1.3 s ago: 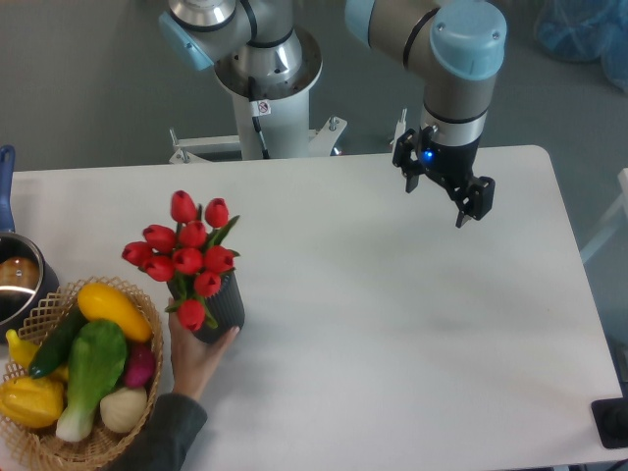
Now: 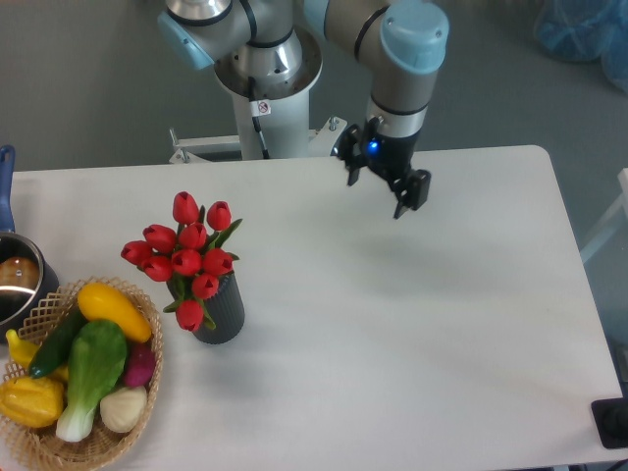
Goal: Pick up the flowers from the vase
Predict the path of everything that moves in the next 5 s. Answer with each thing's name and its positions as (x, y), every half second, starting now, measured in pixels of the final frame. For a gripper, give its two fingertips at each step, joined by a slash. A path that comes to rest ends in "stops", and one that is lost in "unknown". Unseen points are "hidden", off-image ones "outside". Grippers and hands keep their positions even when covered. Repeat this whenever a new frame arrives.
red tulip bouquet: (189, 262) (189, 262) (189, 262) (189, 263) (188, 266) (185, 272) (184, 277) (180, 270) (168, 241) (180, 214) (207, 199)
gripper: (397, 211)/(355, 182) (339, 243)/(297, 208) (286, 257)/(246, 215) (254, 270)/(216, 225) (235, 280)/(198, 231) (206, 276)/(200, 269) (205, 274)/(205, 274) (200, 266)/(200, 266) (183, 236)/(183, 236) (193, 217)/(193, 217) (219, 205)/(219, 205)

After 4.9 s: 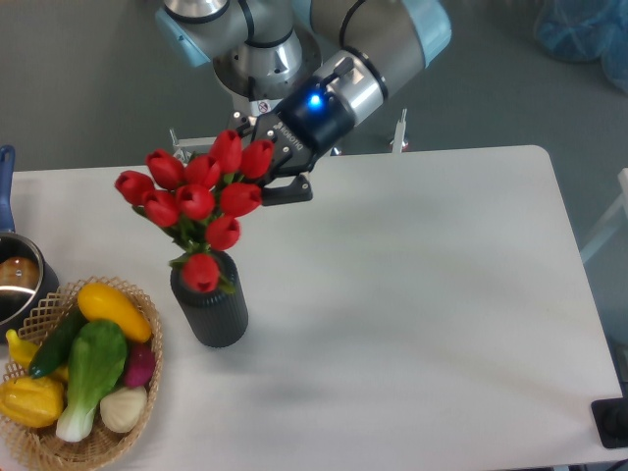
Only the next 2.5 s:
red tulip bouquet: (198, 202) (238, 189) (286, 184) (351, 204) (391, 232) (408, 243)
gripper: (211, 209)/(211, 209) (245, 191)/(245, 191) (286, 190)/(286, 190) (359, 209)/(359, 209) (397, 222)/(397, 222) (428, 221)/(428, 221)

